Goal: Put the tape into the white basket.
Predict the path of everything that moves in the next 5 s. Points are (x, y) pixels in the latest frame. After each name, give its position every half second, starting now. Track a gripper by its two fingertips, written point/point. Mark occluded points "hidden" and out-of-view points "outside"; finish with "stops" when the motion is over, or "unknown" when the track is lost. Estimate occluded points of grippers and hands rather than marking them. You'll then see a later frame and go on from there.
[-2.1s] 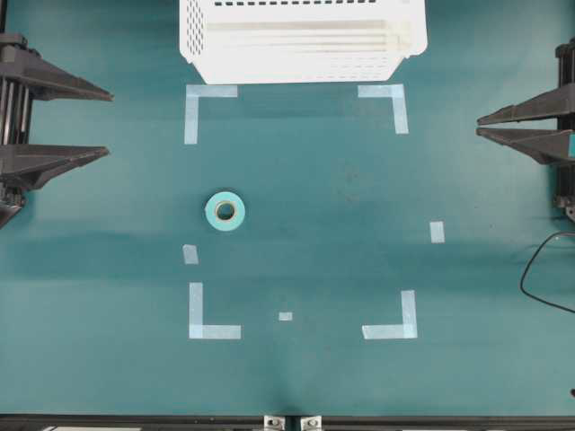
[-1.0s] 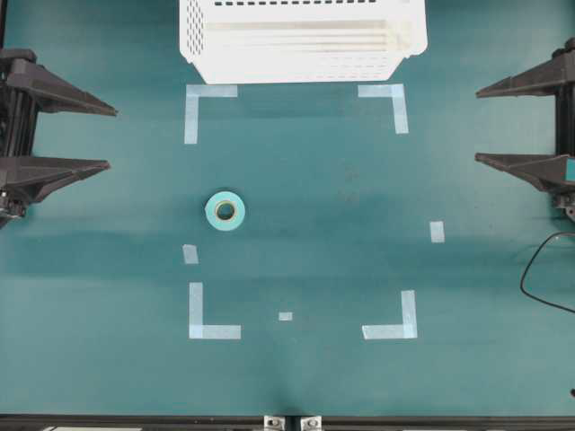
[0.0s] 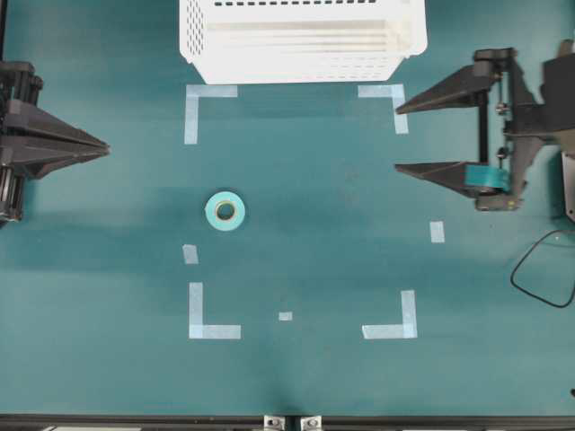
robot's left gripper: (110, 147)/(110, 147) (87, 152)/(87, 152) (86, 165)/(86, 165) (87, 167)/(87, 167) (88, 159)/(88, 159) stops
robot's right gripper: (407, 174)/(406, 106) (349, 185)/(351, 123) (310, 190)/(314, 131) (288, 195)/(292, 139) (271, 209)/(274, 154) (256, 219)/(258, 164) (244, 224)/(246, 170) (231, 231)/(235, 178) (227, 233)/(232, 181) (223, 233)/(230, 181) (220, 234)/(227, 184)

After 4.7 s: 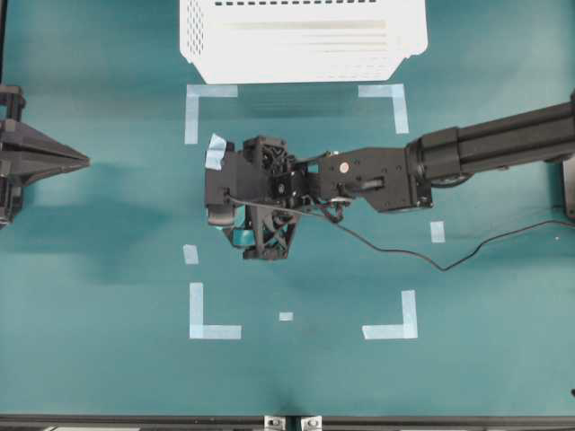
teal tape roll: (225, 211) (225, 211) (225, 209) (226, 209) (220, 205) (228, 191) (242, 146) (260, 63) (281, 8) hidden (305, 0)
robot's right gripper: (221, 235)/(228, 184) (220, 234)/(227, 184) (221, 231)/(227, 190) (221, 230)/(226, 192) (213, 227)/(218, 186) (225, 220)/(230, 177) (229, 171)/(237, 127) (249, 67)/(266, 27) (268, 18)/outside outside (288, 0)/outside

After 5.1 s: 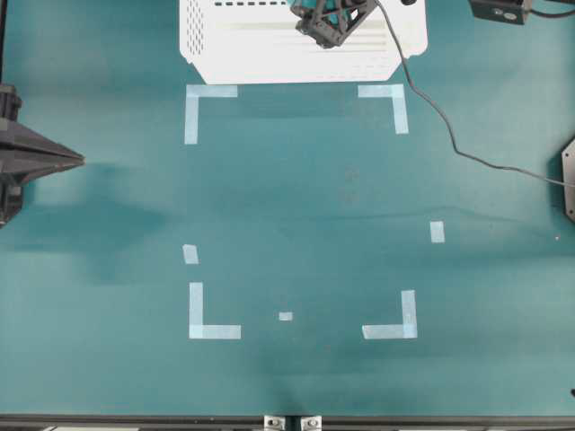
teal tape roll: (305, 0) (311, 30) (311, 31) hidden (311, 31) stops
robot's right gripper: (289, 2)/outside (287, 10)/outside (271, 33)/outside (260, 130)/(274, 69) (291, 137)/(303, 73) (337, 145)/(344, 79) (388, 148)/(394, 81) (450, 153)/(452, 84) (494, 159)/(493, 91) (510, 166)/(509, 101) (510, 171)/(509, 109)

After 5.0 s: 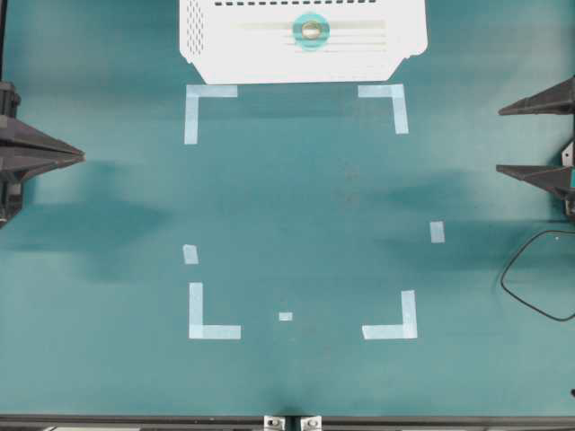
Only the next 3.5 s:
robot's right gripper: (509, 172)/(508, 110) (505, 179)/(505, 120) stops

